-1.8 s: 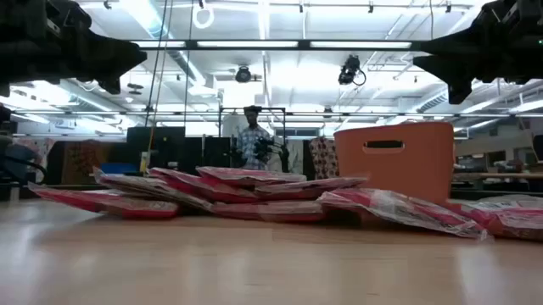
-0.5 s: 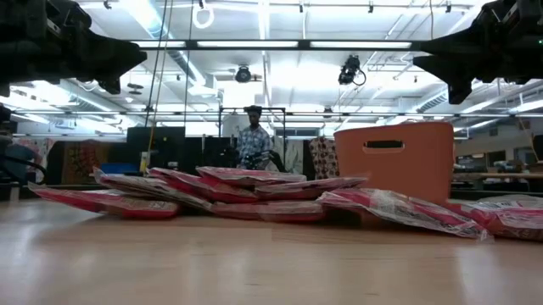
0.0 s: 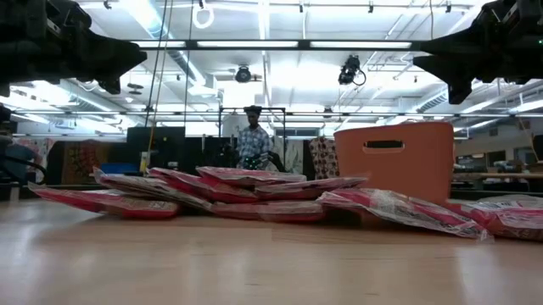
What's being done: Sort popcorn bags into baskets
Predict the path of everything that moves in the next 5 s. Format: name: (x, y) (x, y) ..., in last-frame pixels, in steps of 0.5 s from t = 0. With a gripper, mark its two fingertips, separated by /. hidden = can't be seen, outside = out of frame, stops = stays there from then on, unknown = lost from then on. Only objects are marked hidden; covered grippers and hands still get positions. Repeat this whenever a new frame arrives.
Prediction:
red popcorn bag: (153, 190) (153, 190) (153, 190) (153, 190) (153, 190) (153, 190) (153, 190) (144, 158) (216, 83) (329, 67) (365, 107)
red popcorn bag: (105, 202) (105, 202) (105, 202) (105, 202) (105, 202) (105, 202) (105, 204) (110, 205) (97, 207) (92, 208) (92, 208)
robot's left gripper: (147, 57)/(142, 51) (147, 57)/(142, 51) (143, 33)/(137, 23) (161, 59)/(157, 49) (151, 124)/(142, 117) (147, 156)/(121, 168) (158, 180)/(133, 196) (142, 181)/(141, 182) (180, 71)/(179, 71) (308, 71)/(307, 71) (340, 106)/(340, 107)

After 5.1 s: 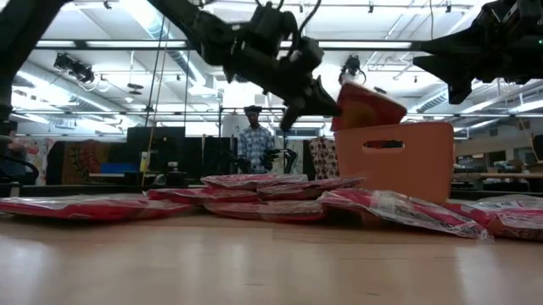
red popcorn bag: (368, 117) (374, 123) (396, 124) (399, 158) hidden hidden hidden hidden hidden hidden hidden
red popcorn bag: (92, 208) (92, 208) (92, 208) (92, 208) (92, 208) (92, 208) (92, 208) (92, 208) (92, 208) (95, 198) (115, 152)
robot's left gripper: (344, 110)/(344, 111) (354, 107)/(354, 107) (378, 106)/(378, 107) (375, 121)/(374, 125) (355, 78)/(353, 81) (278, 98)/(274, 97) (159, 121)/(152, 118) (34, 158)/(19, 160) (35, 168)/outside (44, 204)/(3, 228) (29, 190)/(27, 191)

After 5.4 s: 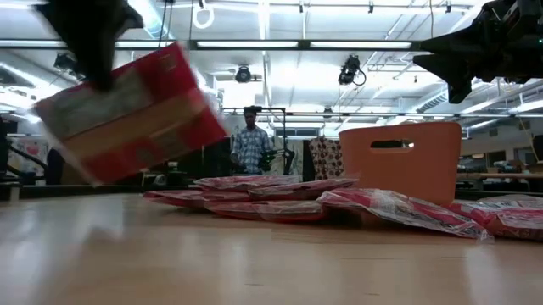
red popcorn bag: (130, 115) (299, 64) (345, 76) (381, 91) (387, 121) hidden hidden hidden hidden hidden hidden
robot's left gripper: (110, 94)/(110, 94) (269, 55)/(269, 55) (324, 49)/(324, 49) (358, 80)/(357, 81) (361, 105)/(361, 105) (360, 105)/(358, 113) (350, 91)/(348, 97) (271, 139)/(268, 142) (259, 155)/(253, 166) (242, 185)/(237, 194) (247, 168)/(247, 168)

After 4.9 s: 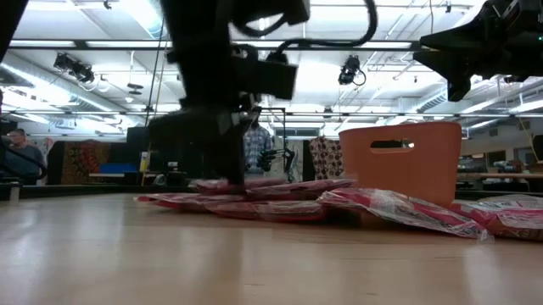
red popcorn bag: (238, 185) (282, 141) (315, 84) (350, 73) (381, 103) (390, 123) hidden hidden hidden hidden hidden
red popcorn bag: (300, 189) (285, 190) (283, 191) stops
robot's left gripper: (242, 184)/(242, 185) (283, 98)/(283, 98) (306, 38)/(306, 38) (336, 35)/(336, 35) (370, 73)/(370, 73) (378, 89)/(378, 89) (371, 106)/(373, 108) (348, 104)/(348, 100) (311, 144)/(310, 144) (290, 180)/(281, 197) (270, 202)/(267, 208)

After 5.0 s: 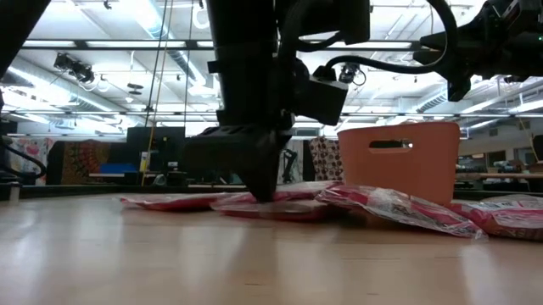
red popcorn bag: (280, 193) (298, 157) (330, 125) (361, 99) (379, 88) (385, 94) (389, 106) (390, 116) hidden hidden hidden
robot's left gripper: (270, 202)/(267, 208) (289, 127)/(289, 127) (323, 57)/(323, 57) (359, 29)/(359, 29) (361, 77)/(361, 77) (363, 73)/(363, 73) (366, 82)/(366, 82) (376, 91)/(376, 91) (375, 125)/(377, 126) (375, 92)/(378, 94) (302, 115)/(303, 113)

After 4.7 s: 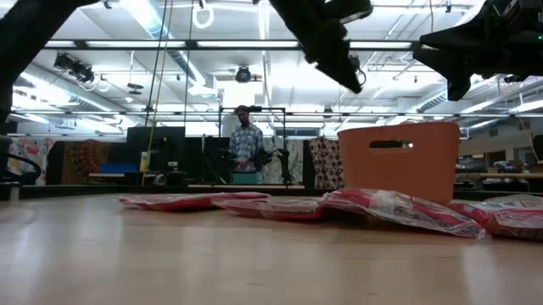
red popcorn bag: (188, 202) (188, 202) (192, 199) (201, 192) (228, 152) (308, 108) (355, 96) hidden hidden hidden hidden
robot's left gripper: (360, 92)/(361, 92) (273, 127)/(277, 126) (216, 185)/(231, 192) (206, 206)/(212, 211) (232, 154)/(232, 155) (308, 102)/(308, 103) (343, 101)/(342, 102) (351, 128)/(349, 130) (361, 121)/(353, 127) (378, 94)/(371, 104) (375, 102)/(369, 100)

